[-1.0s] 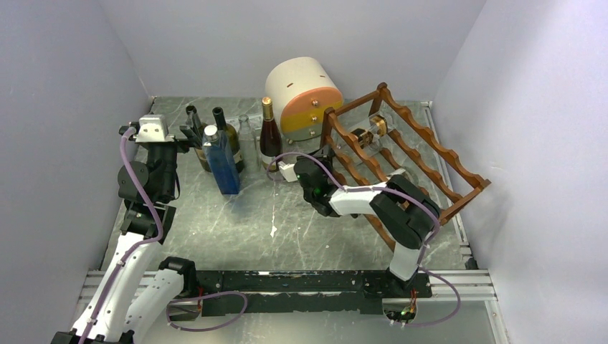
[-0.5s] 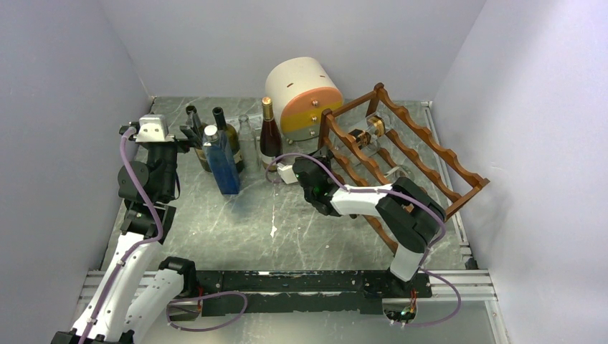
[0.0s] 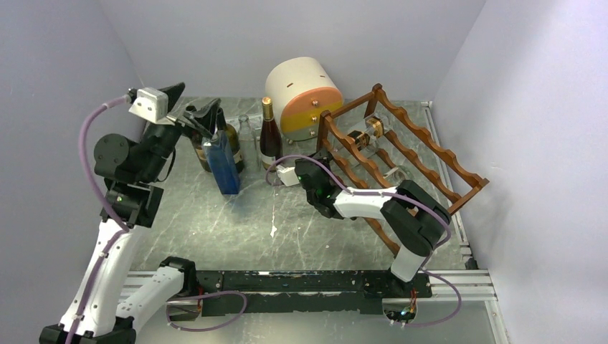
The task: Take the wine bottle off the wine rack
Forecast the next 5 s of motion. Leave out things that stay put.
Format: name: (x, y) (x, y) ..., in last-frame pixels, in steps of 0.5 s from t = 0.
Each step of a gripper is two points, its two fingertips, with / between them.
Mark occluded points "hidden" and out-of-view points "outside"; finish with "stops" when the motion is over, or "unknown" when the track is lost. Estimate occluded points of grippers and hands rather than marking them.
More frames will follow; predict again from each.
clear bottle with black and gold label: (360, 138) (360, 138) (360, 138) (360, 138) (358, 139) (334, 159) (331, 161) (325, 168) (321, 182) (316, 196) hidden
robot's left gripper: (188, 85)/(220, 99) (293, 94)/(316, 113) (316, 103)/(332, 115) (323, 118)/(331, 124) (326, 118)/(335, 125) (332, 114)/(339, 121) (332, 114)/(339, 121) (331, 114)/(339, 121) (331, 114)/(339, 121) (320, 111)/(339, 127) (311, 83)/(333, 102)
robot's right gripper: (323, 157)/(322, 150) (323, 157)/(322, 150) (323, 158)/(322, 151) (322, 159)/(322, 152) (322, 163)/(321, 156) (295, 190)/(293, 182) (298, 189)/(299, 180) (291, 196)/(291, 188) (273, 205)/(274, 197) (280, 194)/(284, 185) (290, 189)/(296, 180)

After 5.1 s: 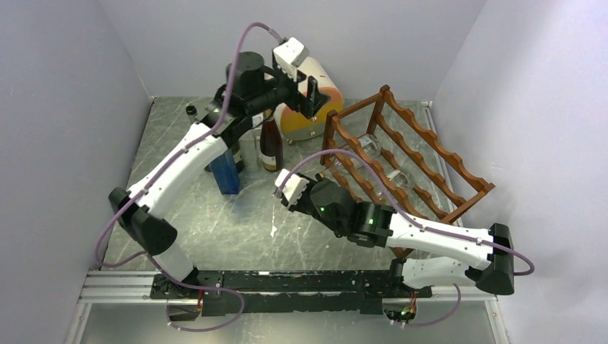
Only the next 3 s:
clear bottle with black and gold label: hidden (295, 191) (266, 176) (253, 169) (249, 166) stops
robot's left gripper: (309, 79)/(331, 99) (221, 70)/(255, 91) (184, 110)/(219, 125) (162, 125)/(198, 136) (162, 129)/(198, 139) (166, 130)/(202, 140) (182, 113)/(218, 122)
robot's right gripper: (291, 188)/(296, 179) (274, 172)/(280, 164) (247, 154)/(253, 146) (231, 146)/(236, 138) (227, 147)/(230, 138) (228, 147)/(242, 119) (325, 77)/(362, 70)

